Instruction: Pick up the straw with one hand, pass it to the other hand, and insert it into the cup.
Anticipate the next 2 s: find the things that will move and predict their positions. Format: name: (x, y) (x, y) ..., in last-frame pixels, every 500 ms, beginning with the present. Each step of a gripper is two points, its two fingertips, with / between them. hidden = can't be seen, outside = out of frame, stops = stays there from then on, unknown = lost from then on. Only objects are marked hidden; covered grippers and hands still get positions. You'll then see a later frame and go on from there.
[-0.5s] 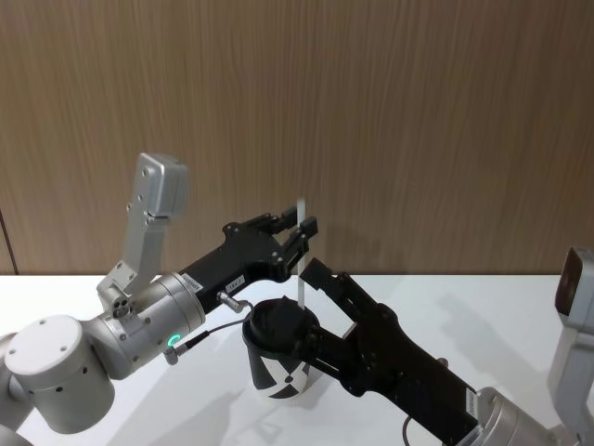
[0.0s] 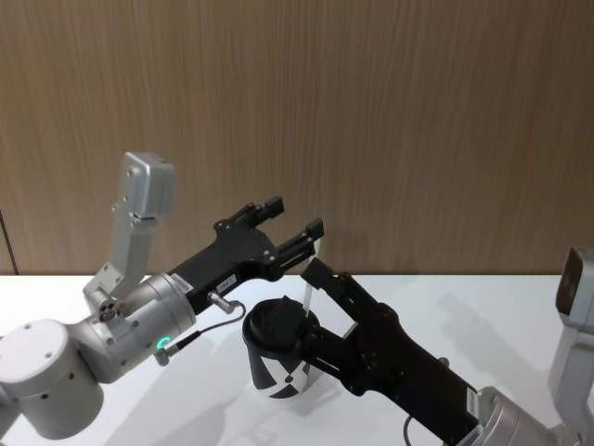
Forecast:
robot's left gripper: (281, 199)/(318, 221) (257, 207)/(308, 244) (231, 227)/(283, 268) (222, 240)/(275, 282) (222, 250)/(274, 291)
robot's right gripper: (281, 307)/(312, 268) (288, 308)/(328, 267) (304, 325)/(348, 282) (326, 335)/(372, 294) (338, 337)/(385, 298)

